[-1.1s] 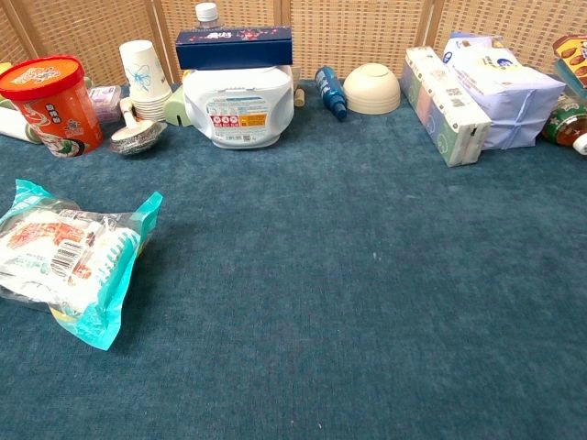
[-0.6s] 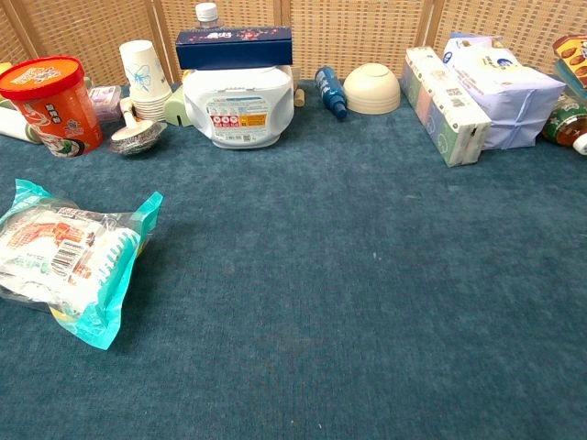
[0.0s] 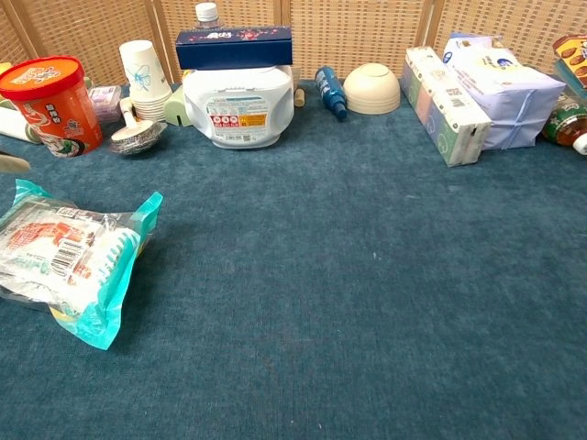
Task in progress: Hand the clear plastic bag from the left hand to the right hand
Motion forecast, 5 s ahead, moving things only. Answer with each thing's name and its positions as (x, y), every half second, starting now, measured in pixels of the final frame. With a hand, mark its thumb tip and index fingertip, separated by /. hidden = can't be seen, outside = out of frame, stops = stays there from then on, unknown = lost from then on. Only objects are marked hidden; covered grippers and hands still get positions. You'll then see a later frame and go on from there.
clear plastic bag with teal edges: (64, 258) (61, 256) (61, 255) (81, 243) (123, 164) (198, 101) (278, 87) (332, 79) (344, 85) (353, 88) (364, 106)
left robot hand: (0, 243)/(28, 167) (0, 253)/(49, 192) (0, 245)/(41, 211) (4, 222)/(42, 186) (42, 139)/(75, 102) (120, 74)/(142, 38) (203, 60)/(214, 27) (262, 52)/(258, 25) (290, 49)/(276, 26) (300, 39)/(285, 18) (305, 39)/(298, 19)
right robot hand: outside outside outside outside outside (551, 199)/(525, 48) (490, 185)/(470, 29) (468, 160)/(463, 8) (435, 161)/(430, 4) (407, 176)/(401, 41) (397, 162)/(402, 67)

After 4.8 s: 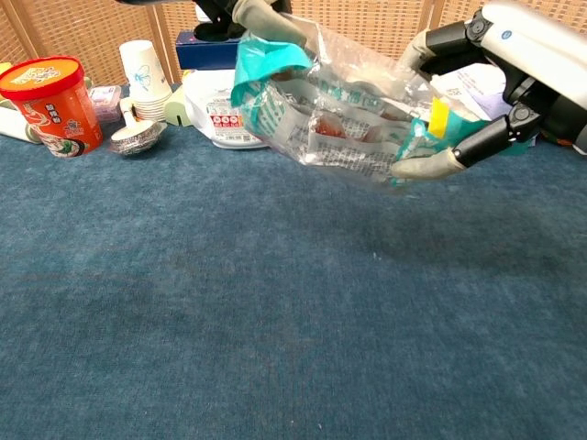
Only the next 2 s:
clear plastic bag with teal edges: (359, 106) (372, 105) (401, 98) (427, 85) (441, 73)
left robot hand: (305, 40)/(293, 20) (305, 36)/(306, 18) (180, 25)/(187, 7) (105, 19)/(115, 0) outside
right robot hand: (393, 170)/(397, 70) (405, 150)/(410, 64) (436, 134)/(443, 57) (464, 115)/(473, 45) (478, 102)/(488, 33)

